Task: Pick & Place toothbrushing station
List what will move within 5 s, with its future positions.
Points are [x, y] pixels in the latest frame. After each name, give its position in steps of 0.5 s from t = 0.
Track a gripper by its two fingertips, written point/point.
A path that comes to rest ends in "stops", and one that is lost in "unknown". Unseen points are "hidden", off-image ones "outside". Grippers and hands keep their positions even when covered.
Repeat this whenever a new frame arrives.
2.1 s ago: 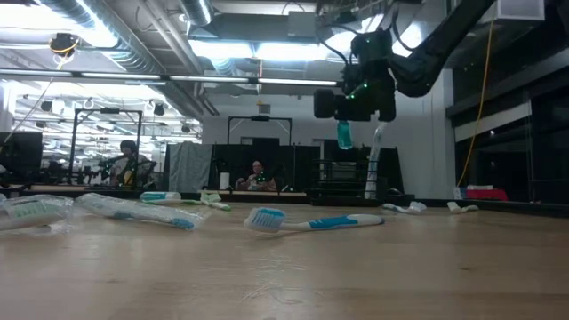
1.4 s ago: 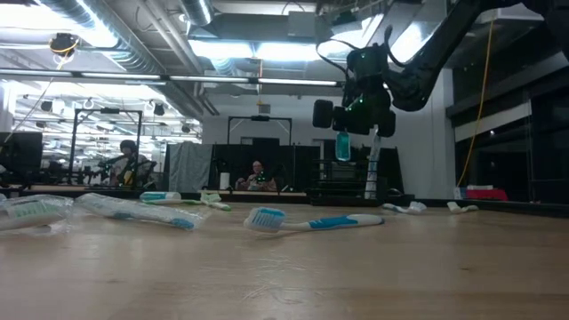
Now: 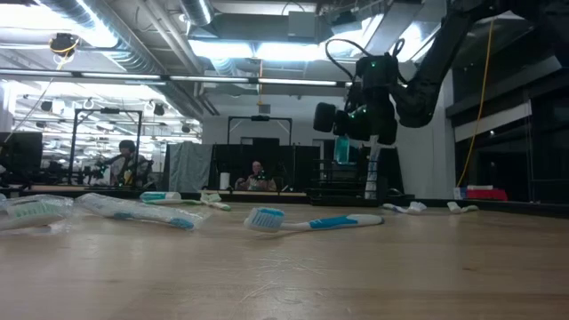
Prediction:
robot's left gripper: outside outside outside outside outside outside [215, 100]/[219, 102] [170, 133]/[160, 136] [198, 155]/[181, 158] [186, 181]/[170, 183] [185, 192]/[170, 193]
robot's right gripper: [341, 130]/[347, 131] [341, 132]/[348, 133] [337, 132]/[353, 135] [311, 86]/[328, 89] outside/[323, 29] outside outside outside outside outside outside

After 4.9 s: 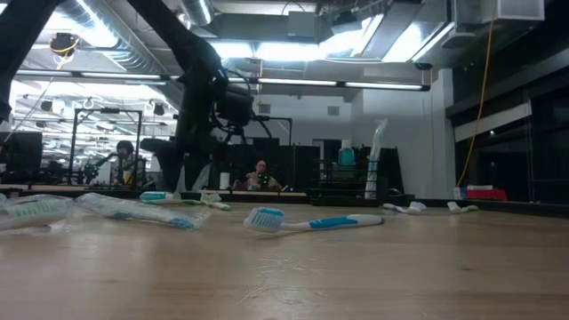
small blue mouthwash bottle: [160, 197] [160, 197] [160, 197] [205, 156] [250, 114] [294, 72] [327, 100] [337, 120] [338, 131] [338, 140] [338, 145]
robot's left gripper: [186, 190]/[171, 192] [183, 192]/[169, 193] [181, 200]/[167, 202] [176, 200]/[170, 201] [269, 93]/[269, 92] [291, 55]/[298, 52] [321, 83]/[328, 80] [337, 103]/[344, 101] [331, 117]/[338, 115] [333, 123]/[340, 121] [334, 130]/[341, 128]

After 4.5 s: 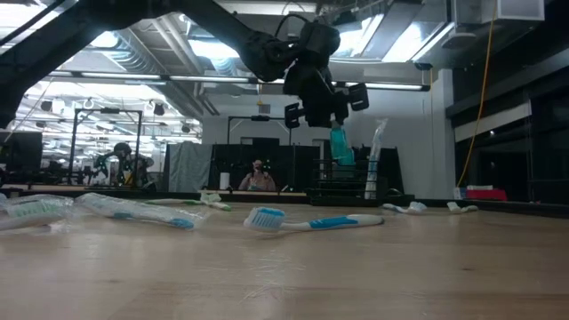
small blue mouthwash bottle: [338, 140] [338, 145] [338, 149] [337, 153] [339, 157] [340, 164] [341, 180] stops
robot's left gripper: [333, 123]/[340, 121] [334, 130]/[341, 128] [334, 133]/[341, 132] [333, 135]/[340, 134] [336, 141]/[344, 139] [335, 141]/[344, 139] [336, 140]/[349, 137] [338, 104]/[350, 103] [246, 94]/[258, 95] [196, 135]/[208, 133] [205, 176]/[221, 171]

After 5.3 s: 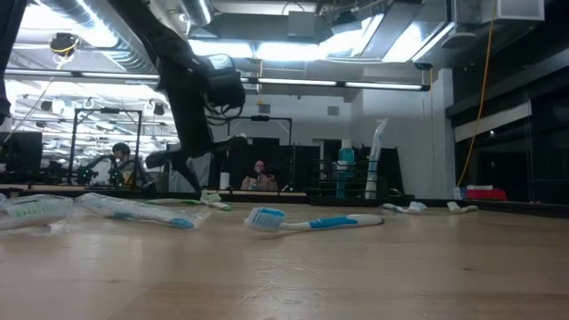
green and white toothbrush: [215, 204] [216, 204] [217, 204] [217, 204] [213, 201] [247, 175] [289, 116] [310, 107] [315, 121] [319, 137] [321, 151]
robot's left gripper: [202, 193]/[217, 190] [207, 192]/[218, 190] [207, 192]/[216, 190] [206, 193]/[214, 191] [207, 201]/[212, 200] [241, 179]/[241, 179] [286, 82]/[286, 82] [309, 79]/[309, 79] [308, 92]/[308, 92] [311, 99]/[311, 99] [313, 107]/[314, 107]

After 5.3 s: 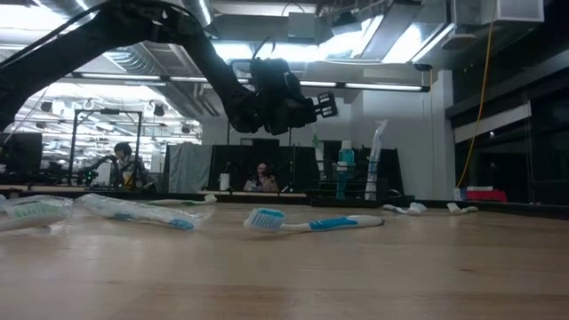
green and white toothbrush: [320, 152] [322, 150] [325, 160] [325, 168] [320, 168] stops
green and white toothbrush: [180, 201] [180, 201] [180, 201] [180, 201] [180, 201] [180, 201] [180, 201] [180, 201] [181, 200] [190, 197] [198, 195]
robot's left gripper: [311, 110]/[311, 110] [319, 104]/[319, 104] [322, 118]/[322, 118] [324, 127]/[325, 127] [325, 126]/[333, 124] [316, 82]/[330, 86] [207, 140]/[219, 144] [214, 169]/[230, 170] [203, 195]/[216, 194] [213, 197]/[219, 196] [216, 206]/[219, 206]

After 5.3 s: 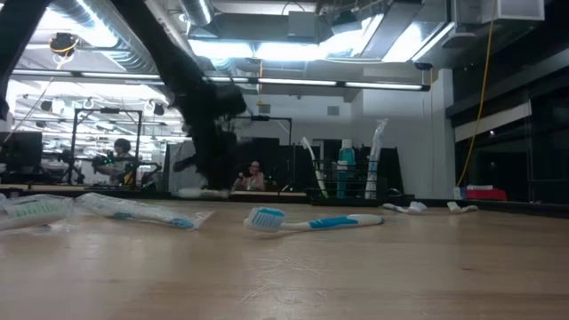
green and white toothbrush: [204, 193] [234, 128] [264, 74] [292, 61] [307, 90] [318, 113] [319, 127] [322, 143] [323, 148] stops
robot's left gripper: [228, 191]/[229, 191] [253, 116]/[254, 115] [285, 34]/[286, 34] [298, 11]/[298, 10] [301, 56]/[302, 56] [316, 77]/[317, 77] [316, 93]/[316, 92] [322, 106]/[322, 106] [318, 110]/[319, 110] [326, 104]/[326, 103] [318, 113]/[319, 113]

